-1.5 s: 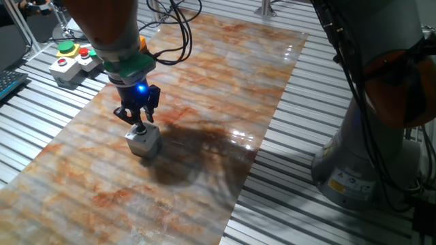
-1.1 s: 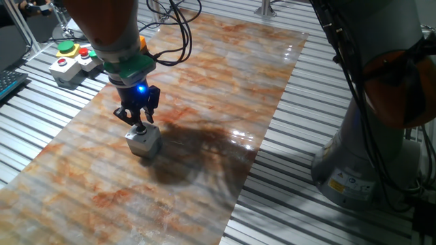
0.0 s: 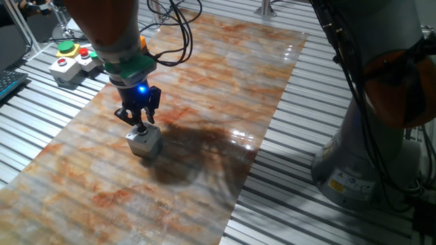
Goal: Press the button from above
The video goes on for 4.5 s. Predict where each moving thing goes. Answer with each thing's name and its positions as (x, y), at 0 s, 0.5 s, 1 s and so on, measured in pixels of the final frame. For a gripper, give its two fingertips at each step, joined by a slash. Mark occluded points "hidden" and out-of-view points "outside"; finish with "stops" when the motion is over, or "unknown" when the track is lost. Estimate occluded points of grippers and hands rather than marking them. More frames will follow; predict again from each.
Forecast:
gripper: (143, 128)/(151, 123) (140, 124)/(148, 118) (138, 119)/(147, 113) (136, 111)/(145, 105) (133, 108)/(141, 102) (136, 103)/(139, 102) (137, 100)/(140, 98) (141, 95)/(144, 93) (144, 91)/(147, 89) (145, 91)/(148, 89)

